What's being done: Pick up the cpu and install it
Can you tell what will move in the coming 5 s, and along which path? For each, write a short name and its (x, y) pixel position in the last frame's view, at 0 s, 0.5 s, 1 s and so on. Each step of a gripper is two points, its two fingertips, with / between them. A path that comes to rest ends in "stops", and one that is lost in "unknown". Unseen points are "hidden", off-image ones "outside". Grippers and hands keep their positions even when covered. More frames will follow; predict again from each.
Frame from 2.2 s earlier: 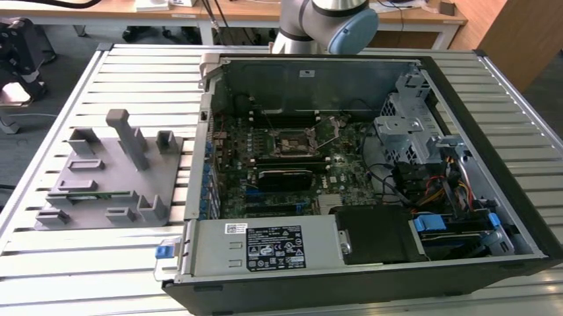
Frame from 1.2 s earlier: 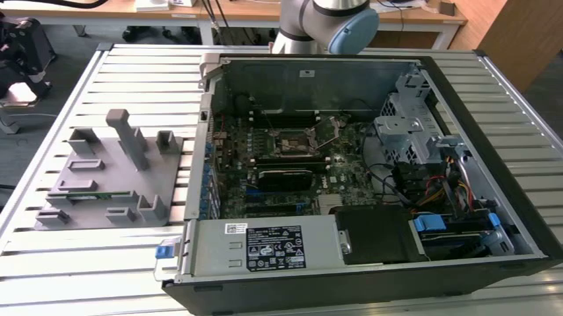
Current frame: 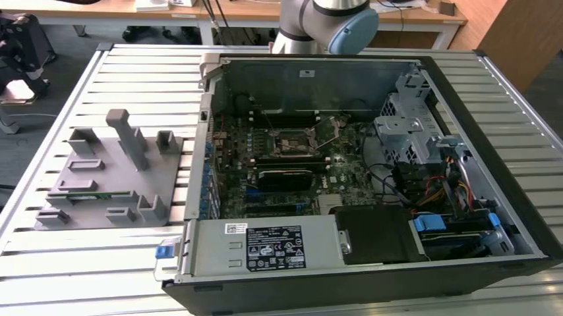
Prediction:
square silver CPU: (15, 92) (12, 89) (9, 86) (6, 83) (4, 80) (4, 79) (4, 79) (4, 78) (4, 78) (6, 78) (11, 77)
gripper: (48, 112)/(14, 114) (47, 110)/(12, 111) (44, 107)/(9, 108) (42, 104)/(6, 105) (40, 102)/(5, 103) (39, 100)/(3, 102) (39, 100)/(3, 102) (38, 99)/(2, 101) (38, 99)/(2, 101) (39, 99)/(4, 101) (45, 99)/(9, 101)

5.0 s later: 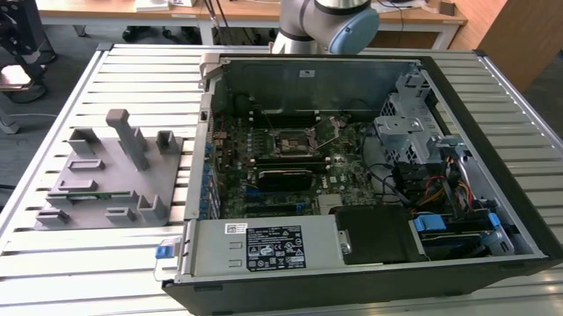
square silver CPU: (11, 77) (21, 78) (29, 78) (35, 78) (41, 78) (49, 76) (53, 71) (66, 70) (84, 70) (103, 71) (123, 71)
gripper: (45, 99)/(9, 101) (54, 99)/(19, 100) (62, 99)/(27, 100) (66, 99)/(31, 100) (75, 99)/(40, 100) (79, 96)/(43, 98) (79, 90)/(42, 92) (96, 90)/(60, 91) (111, 90)/(76, 91) (129, 90)/(94, 91) (147, 90)/(112, 91)

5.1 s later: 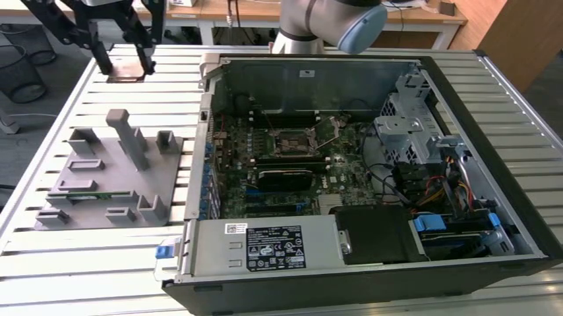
square silver CPU: (127, 71) (143, 71) (159, 72) (175, 72) (192, 72) (203, 72) (217, 71) (235, 70) (248, 69) (257, 68) (268, 67)
gripper: (150, 90)/(115, 91) (167, 89)/(133, 91) (181, 89)/(148, 90) (196, 89)/(163, 90) (212, 89)/(179, 90) (222, 89)/(189, 89) (237, 88)/(205, 89) (258, 86)/(227, 87) (264, 84)/(233, 85) (273, 83)/(242, 84) (282, 83)/(253, 83)

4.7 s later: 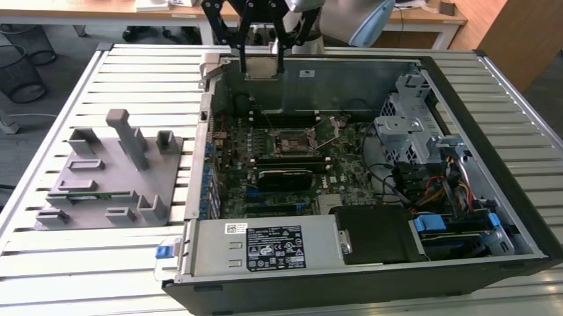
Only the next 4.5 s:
square silver CPU: (261, 68) (272, 67) (279, 67) (287, 67) (288, 67) (290, 67) stops
gripper: (277, 83)/(247, 84) (285, 82)/(255, 83) (293, 81)/(263, 82) (299, 81)/(270, 81) (303, 81)/(274, 82) (305, 82)/(276, 82) (305, 83)/(276, 83) stops

